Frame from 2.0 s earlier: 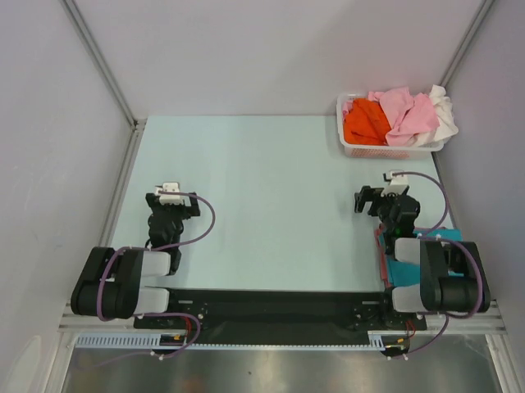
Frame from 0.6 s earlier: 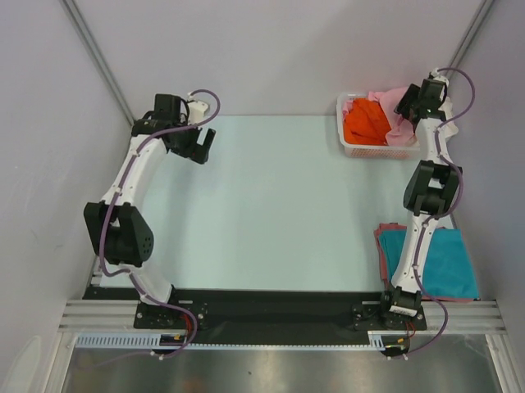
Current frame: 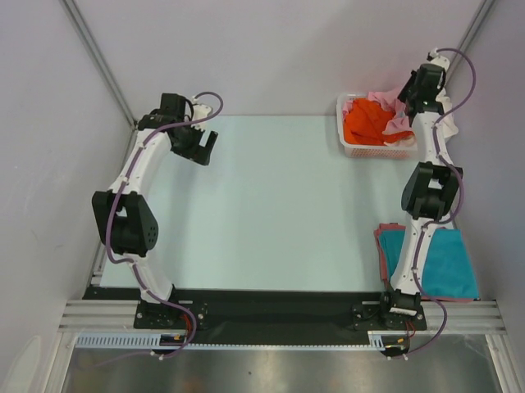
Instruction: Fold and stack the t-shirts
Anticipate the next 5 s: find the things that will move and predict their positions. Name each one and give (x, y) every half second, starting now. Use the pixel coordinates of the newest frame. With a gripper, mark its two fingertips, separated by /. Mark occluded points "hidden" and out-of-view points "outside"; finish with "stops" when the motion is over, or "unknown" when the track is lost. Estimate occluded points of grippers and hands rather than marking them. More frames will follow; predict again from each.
pink t-shirt: (400, 111) (360, 84) (281, 199) (268, 215) (267, 215) (268, 215) (271, 211) (267, 194) (255, 154) (249, 138) (251, 127)
robot's left gripper: (185, 152)/(208, 162) (173, 141)/(198, 152) (170, 144)/(196, 155) (182, 173)/(202, 183) (207, 219)/(219, 235) (217, 238)/(221, 262) (220, 251)/(220, 251) (184, 186)/(184, 186) (114, 115)/(114, 115) (129, 67)/(129, 67) (113, 32)/(113, 32)
robot's right gripper: (406, 91)/(406, 91) (368, 18)/(368, 18) (259, 101)/(259, 101) (217, 148)/(234, 144) (336, 175)/(346, 177) (348, 212)/(361, 216) (356, 228)/(359, 229) (356, 186)/(356, 186) (375, 109)/(375, 109) (341, 54)/(341, 54) (344, 29)/(344, 29)

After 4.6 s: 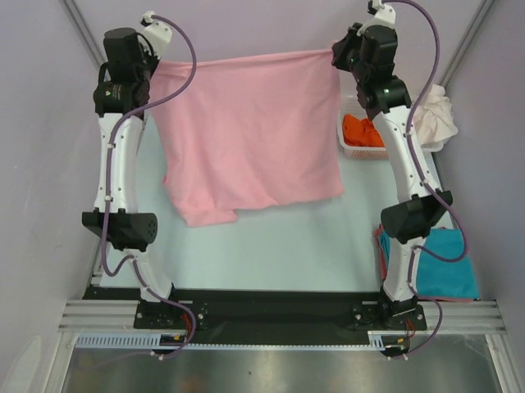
pink t-shirt: (248, 133) (252, 125) (254, 152) (259, 179) (261, 187) (261, 183) (261, 183) (261, 184) (260, 187) (261, 182) (261, 182)
robot's left gripper: (131, 64)/(131, 64) (117, 42)/(117, 42) (159, 172)/(159, 172) (172, 246)/(172, 246) (180, 204)/(180, 204) (184, 190)/(184, 190) (181, 198)/(181, 198) (173, 209)/(173, 209) (173, 216)/(173, 216) (181, 188)/(181, 188) (172, 169)/(184, 179)
robot's right gripper: (337, 45)/(337, 45) (346, 39)/(346, 39) (339, 167)/(339, 167) (338, 230)/(338, 230) (339, 211)/(339, 211) (336, 193)/(336, 193) (333, 187)/(333, 187) (340, 208)/(340, 208) (343, 215)/(343, 215) (336, 199)/(336, 199) (334, 188)/(346, 190)

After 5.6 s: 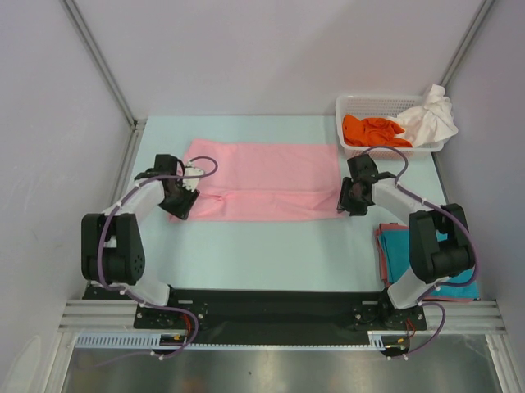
pink t-shirt: (261, 182) (260, 182) (260, 182) (260, 184) (260, 197) (259, 221) (258, 223) (258, 223) (258, 223) (258, 227) (258, 232)
robot's left gripper: (176, 212)/(186, 218) (176, 217)/(176, 217) (168, 212)/(179, 216) (168, 215)/(181, 217) (175, 232)/(175, 232) (156, 249)/(172, 256) (160, 167)/(175, 171) (187, 172)/(198, 174) (197, 173)/(197, 173) (188, 178)/(188, 178) (180, 215)/(180, 215)
robot's right gripper: (340, 211)/(350, 213) (344, 214)/(344, 214) (344, 215)/(351, 218) (343, 217)/(346, 218) (349, 237)/(349, 237) (349, 256)/(361, 265) (353, 188)/(359, 191) (344, 187)/(352, 190) (341, 185)/(341, 185) (343, 187)/(343, 187) (349, 225)/(349, 225)

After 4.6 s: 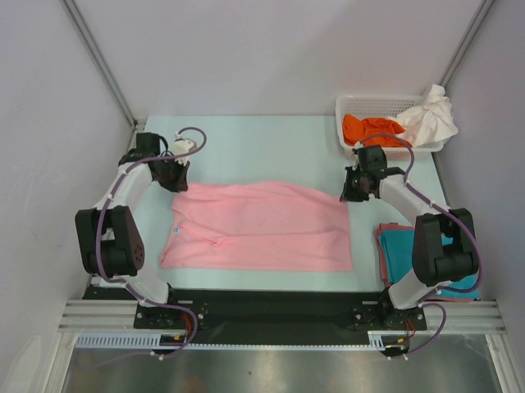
robot's left gripper: (187, 188)/(187, 188) (180, 218)/(180, 219) (181, 211)/(186, 214) (186, 219)/(186, 219) (185, 183)/(185, 183) (184, 222)/(184, 222) stops
robot's right gripper: (342, 199)/(342, 199) (349, 227)/(349, 227) (347, 227)/(347, 227) (347, 224)/(347, 224) (345, 190)/(345, 190) (347, 224)/(347, 224) (339, 213)/(349, 213) (291, 216)/(299, 211) (294, 232)/(294, 232) (285, 213)/(290, 209) (291, 224)/(291, 224)

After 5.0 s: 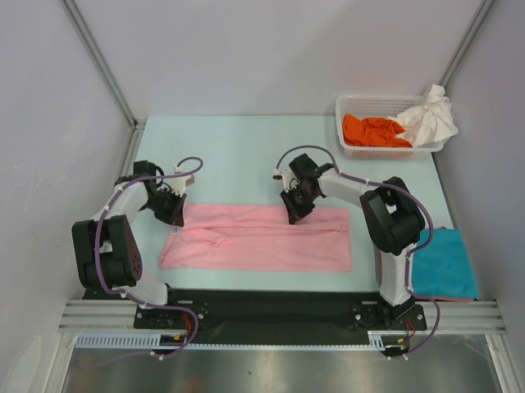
pink t-shirt: (258, 237) (258, 237) (258, 237) (258, 237) (257, 230) (259, 219) (261, 221) (261, 223) (261, 223) (261, 223) (260, 218)
robot's left gripper: (183, 225)/(183, 225) (180, 228)/(181, 229) (170, 209)/(183, 216) (167, 206)/(183, 210) (181, 204)/(181, 204) (212, 156)/(212, 156) (229, 151)/(230, 152) (209, 127)/(229, 137) (165, 176)/(185, 176) (179, 184)/(195, 182) (194, 171)/(194, 171)
robot's right gripper: (291, 224)/(291, 224) (294, 230)/(294, 230) (304, 208)/(313, 205) (336, 210)/(347, 210) (341, 213)/(342, 213) (332, 230)/(332, 230) (328, 261)/(330, 262) (320, 193)/(329, 194) (257, 141)/(267, 143) (238, 156)/(245, 159) (239, 155)/(239, 155)

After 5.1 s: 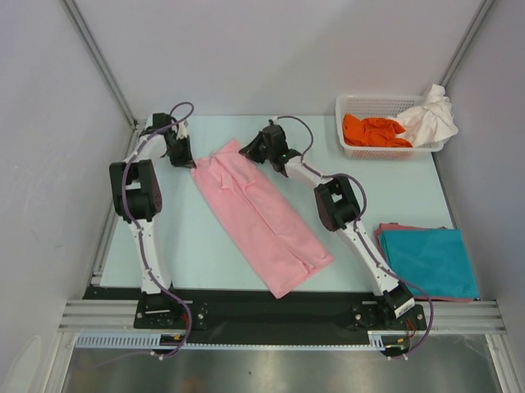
pink t-shirt: (260, 217) (264, 212) (269, 210) (269, 210) (269, 210) (269, 210) (267, 216) (267, 207) (262, 193) (262, 189) (262, 188)
robot's left gripper: (196, 167)/(196, 167) (239, 146)/(239, 146) (221, 141)/(240, 141) (212, 132)/(229, 137) (238, 237)/(237, 260) (251, 268)/(241, 289) (248, 287)/(248, 287) (251, 259)/(251, 259) (239, 210)/(239, 210) (234, 198)/(234, 198) (215, 166)/(225, 173)
robot's right gripper: (242, 153)/(242, 153) (280, 146)/(280, 146) (288, 138)/(298, 146) (312, 161)/(328, 165) (315, 255)/(329, 255) (308, 274)/(321, 274) (311, 273)/(311, 273) (312, 267)/(312, 267) (292, 207)/(292, 207) (290, 191)/(290, 191) (304, 178)/(314, 181)

